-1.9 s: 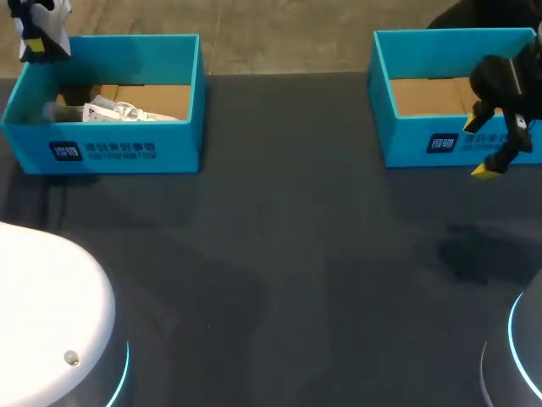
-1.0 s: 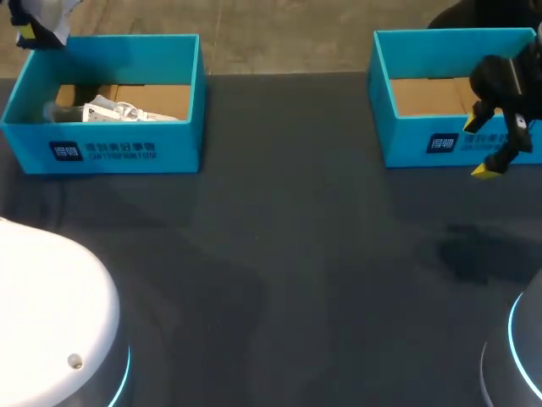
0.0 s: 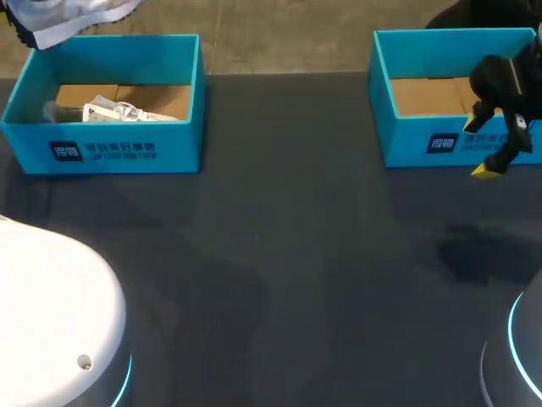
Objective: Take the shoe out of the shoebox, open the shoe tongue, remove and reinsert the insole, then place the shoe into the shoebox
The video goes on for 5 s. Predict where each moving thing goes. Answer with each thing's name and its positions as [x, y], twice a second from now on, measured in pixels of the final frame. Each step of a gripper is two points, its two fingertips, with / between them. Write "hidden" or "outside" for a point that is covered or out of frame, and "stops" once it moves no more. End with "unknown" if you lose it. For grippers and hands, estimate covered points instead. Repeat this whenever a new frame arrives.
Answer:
white and beige sneaker: [73, 8] [85, 18] [93, 26] [95, 36] [100, 48] [108, 57] [117, 63] [123, 69] [127, 78] [129, 83] [130, 84]
robot's left gripper: [17, 21]/[8, 23] [14, 22]/[5, 21] [22, 24]/[13, 23] [28, 34]/[19, 32] [36, 46]/[28, 44] [47, 53]/[39, 50] [56, 60]/[49, 58] [67, 67]/[60, 65] [70, 76]/[63, 75] [77, 84]/[70, 82] [92, 81]/[62, 74]

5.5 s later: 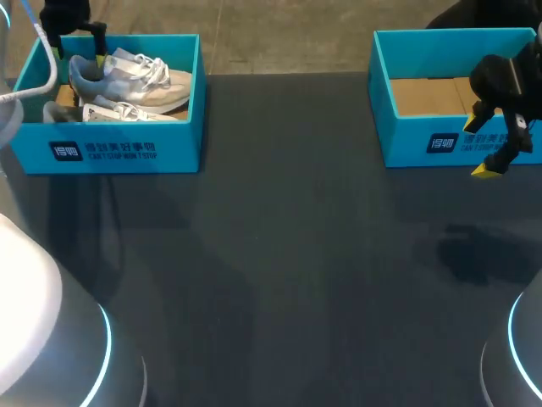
white sneaker with black N logo: [113, 125] [113, 125] [113, 125] [113, 125] [113, 125] [113, 125] [113, 125] [113, 125] [115, 125] [117, 122] [106, 105]
robot's left gripper: [98, 63]/[63, 57] [90, 66]/[55, 59] [71, 90]/[38, 85] [60, 99]/[24, 93] [59, 104]/[26, 99] [57, 118]/[31, 113] [63, 124]/[36, 119] [64, 129]/[40, 125] [58, 131]/[45, 129] [57, 129]/[50, 127] [45, 112]/[38, 111]

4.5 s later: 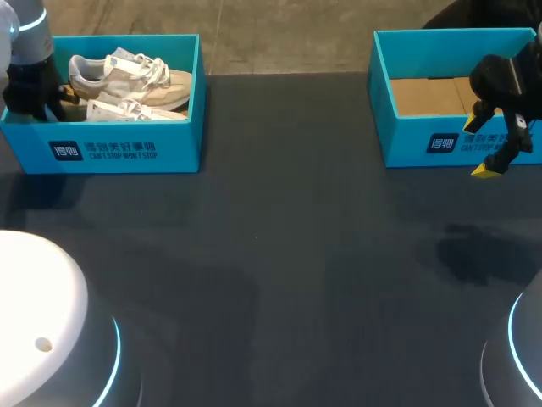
white sneaker with black N logo: [117, 122] [106, 105] [86, 80] [83, 66] [79, 51] [80, 48] [97, 50] [127, 58] [165, 72] [201, 86] [240, 108]
robot's left gripper: [57, 129]/[50, 127] [45, 112]/[38, 111] [23, 83]/[16, 82] [8, 52]/[2, 51] [6, 48]/outside [8, 50]/[2, 49] [25, 52]/[19, 51] [52, 61]/[45, 60] [86, 71]/[79, 70] [118, 80]/[111, 78] [156, 99]/[148, 97]

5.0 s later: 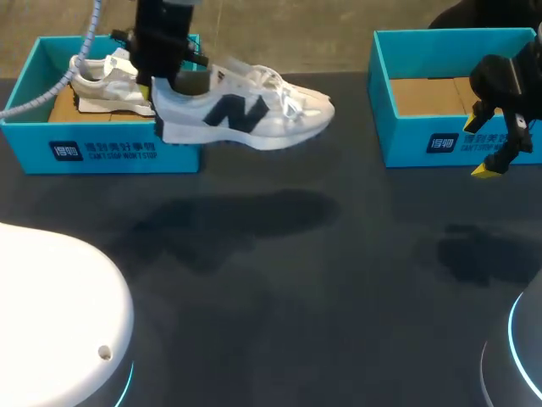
white sneaker with black N logo: [240, 108] [269, 132] [288, 153] [296, 179] [292, 210] [290, 234] [293, 248] stops
robot's left gripper: [156, 99]/[148, 97] [183, 124]/[176, 122] [203, 147]/[196, 146] [215, 177]/[208, 175] [212, 212]/[205, 212] [214, 235]/[207, 235] [217, 246]/[210, 245] [225, 250]/[208, 248] [244, 227]/[199, 233] [222, 208]/[177, 227] [182, 226]/[140, 253]

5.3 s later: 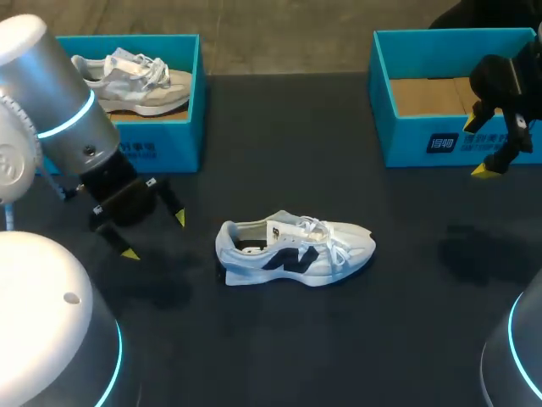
robot's left gripper: [178, 225]/[139, 254] [180, 216]/[148, 252] [168, 197]/[151, 235] [148, 213]/[138, 250] [143, 221]/[134, 259] [133, 218]/[128, 256] [133, 218]/[129, 256] [135, 217]/[130, 255] [165, 231]/[161, 267] [187, 231]/[184, 266] [208, 238]/[207, 275]

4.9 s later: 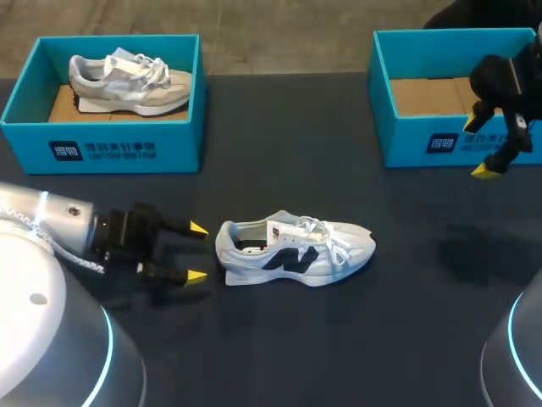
robot's left gripper: [205, 238]/[204, 274] [209, 238]/[209, 275] [225, 240]/[225, 277] [241, 236]/[242, 272] [250, 241]/[251, 274] stops
robot's right gripper: [477, 175]/[469, 135] [477, 175]/[469, 135] [477, 175]/[469, 135] [477, 175]/[469, 135] [477, 175]/[469, 135] [477, 175]/[469, 135] [477, 175]/[469, 135] [453, 166]/[463, 129] [402, 170]/[427, 137] [356, 183]/[394, 156] [316, 198]/[354, 171]

